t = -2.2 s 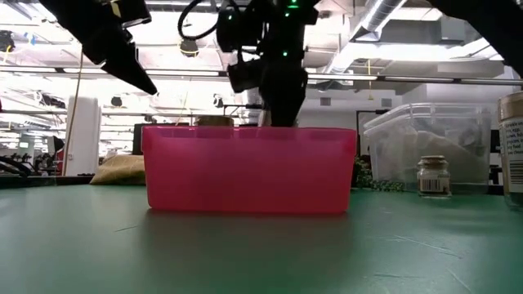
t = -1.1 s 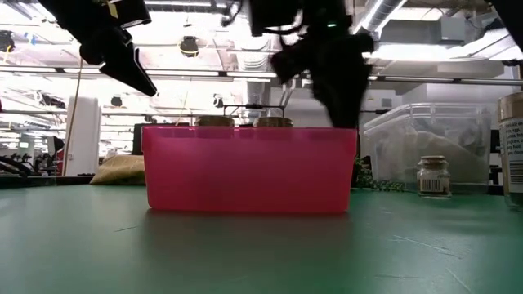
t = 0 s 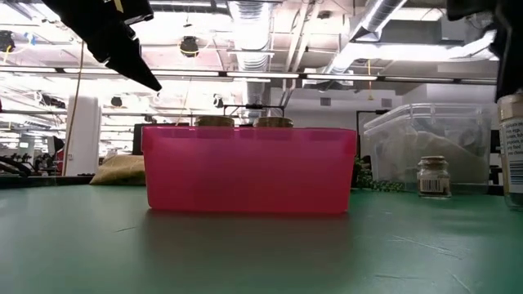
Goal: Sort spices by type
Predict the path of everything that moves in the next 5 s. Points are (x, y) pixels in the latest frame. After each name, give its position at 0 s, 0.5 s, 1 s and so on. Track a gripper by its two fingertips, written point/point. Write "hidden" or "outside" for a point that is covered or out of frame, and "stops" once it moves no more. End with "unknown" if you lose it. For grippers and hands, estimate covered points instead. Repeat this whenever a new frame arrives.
gold-lidded spice jar: (273, 161) (273, 161) (273, 161) (273, 161) (273, 161) (253, 161) stops
tall spice jar with white label: (520, 152) (521, 151) (462, 121) (402, 91) (320, 100) (291, 129) (286, 150) (284, 156) (283, 160) stops
small glass jar with barcode: (434, 177) (434, 177) (434, 177) (434, 177) (434, 177) (434, 177) (434, 177) (434, 177) (432, 176) (422, 168) (412, 160)
robot's left gripper: (162, 87)/(163, 89) (162, 87)/(163, 89) (160, 88)/(161, 91) (160, 90)/(159, 91) (161, 90)/(159, 91) (157, 93)/(155, 95) (157, 93)/(155, 95) (154, 95)/(152, 97) stops
robot's right gripper: (503, 97)/(500, 106) outside (521, 129)/(521, 139) (391, 70)/(395, 91) (311, 86)/(318, 94) (282, 110)/(288, 112) (276, 119)/(284, 124) (328, 117)/(332, 121) (399, 149)/(408, 152) (425, 178)/(433, 178) (417, 163)/(422, 166)

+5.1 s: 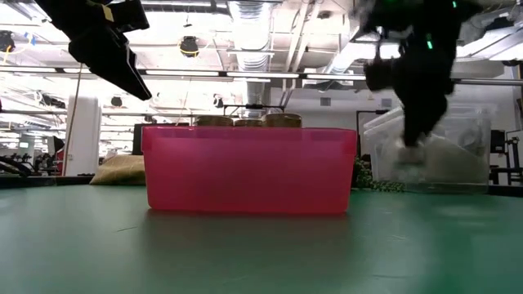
small glass jar with barcode: (410, 158) (328, 94) (284, 125) hidden hidden hidden hidden hidden hidden hidden hidden
robot's left gripper: (152, 97)/(150, 98) (153, 97)/(151, 98) (151, 98)/(149, 99) (151, 98)/(149, 99) (154, 95)/(151, 95) (162, 93)/(155, 91) (141, 90)/(135, 83) (132, 89)/(125, 79) (128, 77)/(115, 61) (126, 73)/(104, 51) (111, 62)/(69, 34)
robot's right gripper: (404, 146)/(410, 152) (322, 75)/(325, 89) (284, 149)/(283, 153) (279, 155)/(280, 159) (321, 84)/(319, 90) (365, 105)/(366, 117) (394, 90)/(396, 105) (414, 53)/(413, 74) (403, 38)/(402, 61) (402, 44)/(398, 68) (414, 22)/(402, 49)

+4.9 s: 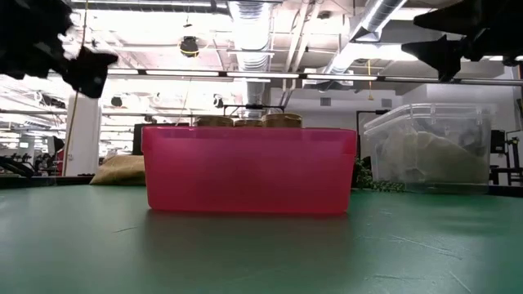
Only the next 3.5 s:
robot's left gripper: (114, 72)/(75, 45) (123, 69)/(91, 50) (123, 73)/(92, 47) (121, 86)/(90, 63) (117, 98)/(86, 78) stops
robot's right gripper: (414, 22)/(401, 50) (411, 29)/(400, 62) (408, 55)/(401, 79) (413, 82)/(405, 101) (418, 101)/(410, 115) stops

